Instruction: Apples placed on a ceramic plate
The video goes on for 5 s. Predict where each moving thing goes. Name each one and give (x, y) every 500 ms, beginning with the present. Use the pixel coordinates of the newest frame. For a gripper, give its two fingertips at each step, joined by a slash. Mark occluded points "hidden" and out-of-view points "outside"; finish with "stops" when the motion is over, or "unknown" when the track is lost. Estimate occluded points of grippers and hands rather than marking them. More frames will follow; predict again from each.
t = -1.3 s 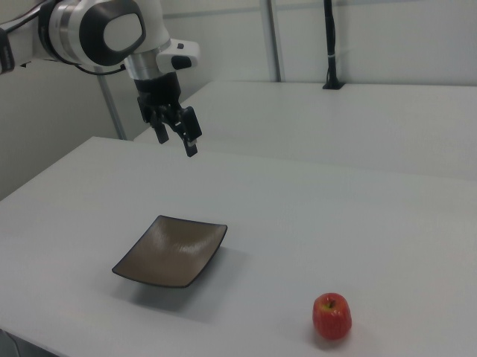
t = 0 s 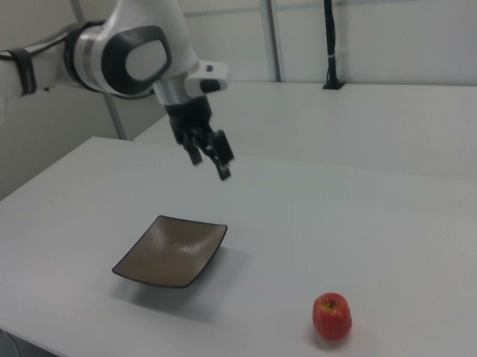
red apple: (332, 317) (332, 317) (332, 317) (332, 317) (332, 312) (332, 295) (305, 277) (249, 256) (192, 235) (172, 237) (168, 246)
gripper: (227, 178)/(201, 165) (292, 231)/(256, 218) (332, 280)/(292, 268) (343, 300)/(303, 289) (349, 317)/(309, 306) (347, 316)/(319, 308) (323, 261)/(297, 255) (237, 227)/(217, 222) (190, 225)/(170, 220) (178, 237)/(158, 233) (181, 239)/(154, 233)

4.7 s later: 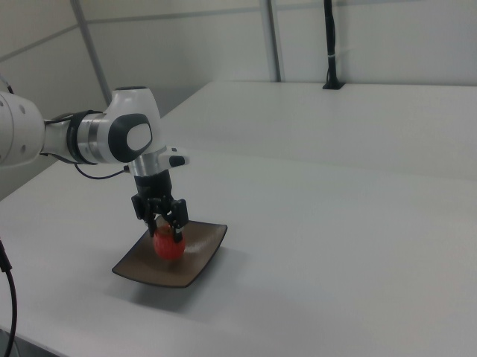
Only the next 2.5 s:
gripper: (178, 241)/(157, 236) (182, 233)/(155, 228) (186, 196)/(159, 191) (204, 174)/(178, 162) (199, 179)/(173, 166) (197, 181)/(169, 170)

